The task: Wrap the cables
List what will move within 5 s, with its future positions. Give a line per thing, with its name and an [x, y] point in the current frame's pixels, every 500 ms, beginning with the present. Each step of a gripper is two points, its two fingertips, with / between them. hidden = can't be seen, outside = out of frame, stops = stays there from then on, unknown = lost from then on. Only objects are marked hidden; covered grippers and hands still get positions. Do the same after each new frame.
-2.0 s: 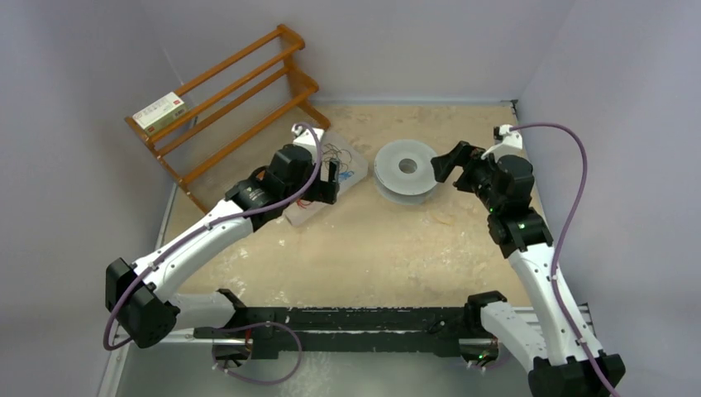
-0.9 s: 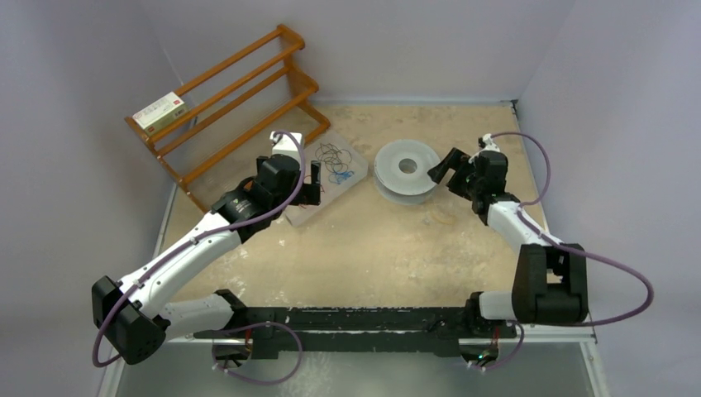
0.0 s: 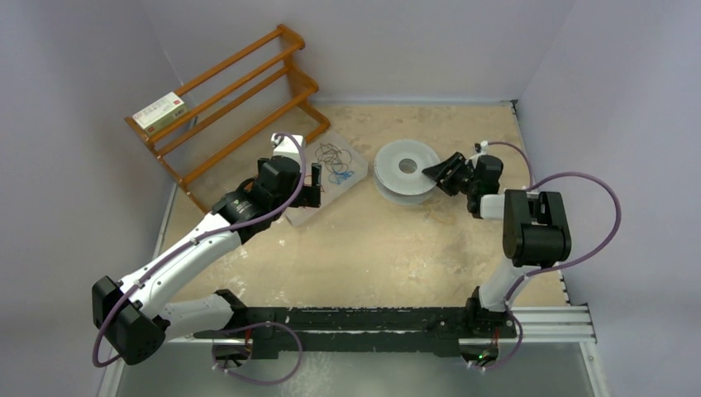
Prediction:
grey plastic spool: [406, 171] [403, 166] [418, 164] [409, 174] [381, 191] [337, 213] [299, 211] [263, 204] [250, 199] [244, 202] [244, 202]
robot's left gripper: [283, 185]/[318, 189] [283, 185]/[318, 189] [283, 186]/[317, 190] [284, 185]/[318, 189] [263, 183]/[299, 185] [224, 186]/[262, 181] [196, 192]/[233, 178] [163, 206]/[195, 180] [156, 210]/[186, 182] stops
robot's right gripper: [424, 170]/[431, 177] [424, 163]/[424, 163] [436, 156]/[436, 157] [411, 167]/[412, 167] [391, 194]/[391, 193] [344, 228]/[344, 228] [308, 221]/[308, 220] [268, 204]/[268, 204] [249, 199]/[250, 198] [238, 200]/[239, 199] [227, 203]/[243, 190]

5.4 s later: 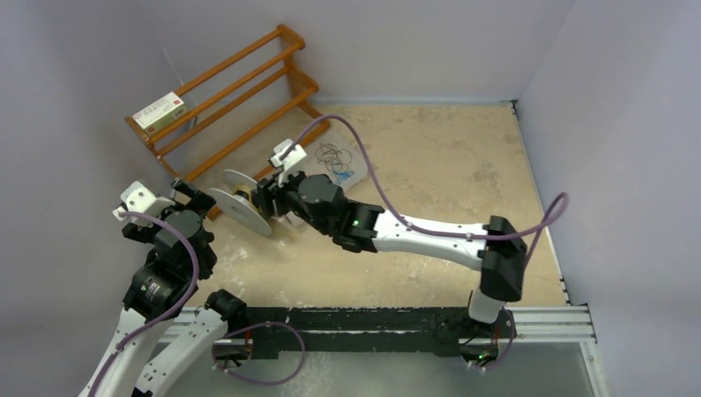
grey plastic spool: [245, 202] [254, 205] [257, 207] stops
red cable: hidden [308, 194] [308, 194] [308, 194] [308, 194] [308, 184] [320, 162] [341, 156] [360, 199] [370, 209] [367, 203]
robot's left gripper: [157, 210]/[188, 182] [164, 206]/[196, 180] [166, 205]/[199, 180] [168, 204]/[201, 180] [170, 203]/[203, 180] [170, 203]/[203, 180] [171, 203]/[204, 180] [202, 188]/[237, 174] [278, 176]/[305, 181] [317, 191]/[326, 207] [329, 186]/[333, 197]
robot's right gripper: [253, 189]/[273, 174] [314, 167]/[328, 159] [309, 188]/[320, 182] [309, 190]/[321, 185] [314, 191]/[319, 189] [317, 172]/[317, 172] [328, 127]/[328, 127] [349, 123]/[349, 123] [371, 169]/[371, 169] [383, 178]/[383, 178] [381, 177]/[381, 177]

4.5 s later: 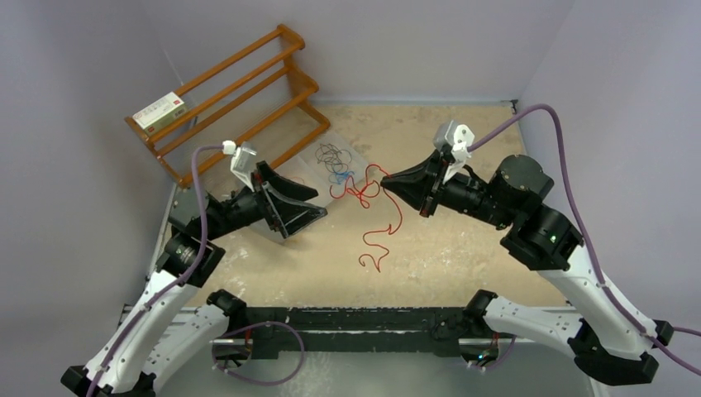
red cable: [370, 209] [367, 203] [364, 203] [356, 230] [304, 222] [322, 211] [338, 218] [340, 221] [341, 222] [346, 225] [361, 231]
robot's left gripper: [318, 191]/[326, 207] [329, 186]/[334, 196] [332, 188]/[333, 190] [326, 180]/[327, 181] [302, 154]/[303, 155] [303, 142]/[304, 143] [316, 146]/[316, 147] [320, 147]/[320, 148] [318, 148]/[318, 149] [313, 147]/[315, 153] [227, 180]/[241, 169]
robot's right gripper: [383, 178]/[383, 178] [380, 177]/[380, 177] [376, 177]/[376, 176] [375, 189]/[381, 178] [375, 197]/[388, 178] [353, 216]/[363, 186] [338, 202]/[346, 163] [322, 180]/[333, 148] [312, 170]/[316, 156] [323, 160]/[323, 160] [353, 171]/[353, 171]

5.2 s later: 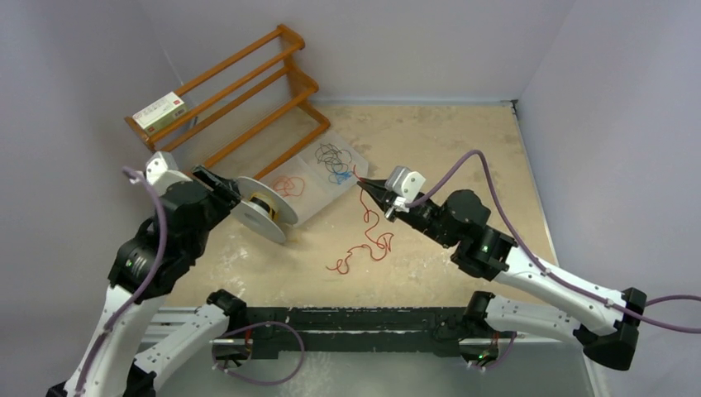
grey plastic spool: [263, 209] [263, 210] [265, 213] [267, 222] [272, 234] [301, 248] [327, 248] [353, 241] stops
red cable: [367, 234] [371, 238] [372, 239] [372, 239] [374, 239] [400, 236] [422, 236] [433, 239] [432, 244] [429, 245] [423, 243]
robot's left gripper: [219, 196]/[236, 181] [233, 203]/[255, 190] [238, 214]/[252, 207] [243, 213]/[245, 213] [250, 224]/[252, 224] [284, 232]/[285, 232] [326, 220]/[327, 221] [349, 220]/[350, 222] [350, 223]/[350, 224] [345, 224]/[347, 226] [343, 217]/[347, 223]
robot's right gripper: [358, 180]/[358, 180] [371, 186]/[371, 186] [371, 188]/[371, 188] [369, 188]/[369, 188] [369, 192]/[369, 192] [431, 169]/[432, 169] [490, 132]/[491, 132] [421, 180]/[421, 180] [395, 206]/[395, 205] [387, 221]/[387, 221] [380, 219]/[380, 219]

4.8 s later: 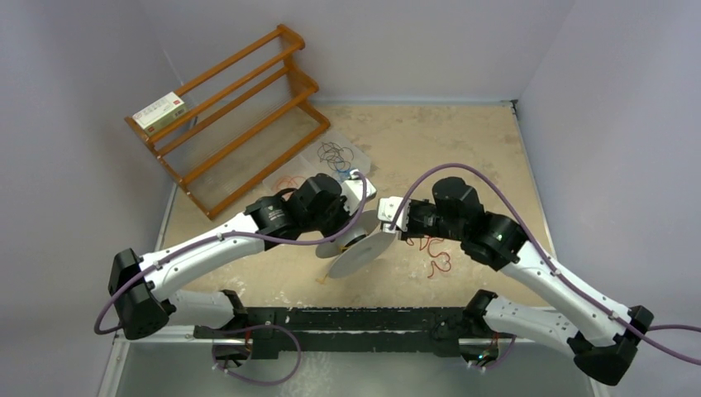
grey plastic spool: [355, 242] [351, 245] [348, 246] [348, 247] [347, 248] [347, 248] [343, 250] [344, 251] stops
red cable: [428, 246] [417, 240] [415, 239] [415, 237] [414, 237] stops
robot's right gripper: [385, 215]/[385, 215] [375, 217]/[375, 217] [364, 225]/[364, 225] [359, 224]/[359, 223] [356, 226]/[356, 226] [357, 226]/[357, 226] [354, 230]/[354, 230] [353, 226]/[353, 226] [349, 224]/[349, 224] [347, 226]/[347, 226] [346, 230]/[346, 230]

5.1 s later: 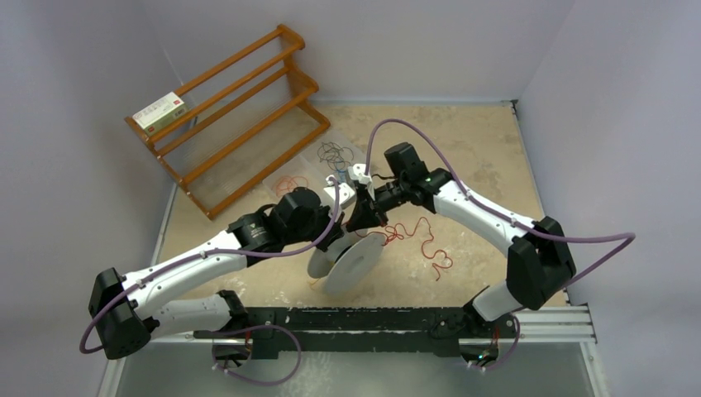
grey plastic spool: [346, 258] [346, 254] [334, 241] [324, 241] [316, 229] [311, 224] [312, 227] [314, 228] [314, 226] [318, 212] [324, 197]
red cable: [410, 239] [409, 239] [398, 238] [385, 238] [372, 232] [367, 229] [366, 229] [366, 229] [366, 228] [364, 224] [363, 222]
robot's left gripper: [342, 232]/[343, 233] [340, 231]/[341, 232] [327, 219]/[329, 221] [315, 219]/[316, 221] [304, 207]/[306, 208] [300, 201]/[302, 203] [302, 204]/[304, 206] [302, 205]/[304, 206] [303, 203]/[304, 205] [298, 189]/[300, 190] [306, 172]/[308, 173]
robot's right gripper: [346, 230]/[346, 230] [355, 228]/[354, 216] [374, 220]/[383, 199] [376, 226]/[389, 205] [370, 222]/[383, 197] [358, 223]/[367, 198] [352, 212]/[358, 196] [347, 214]/[353, 199] [344, 210]/[344, 210] [356, 223]/[356, 222] [357, 228]/[357, 228]

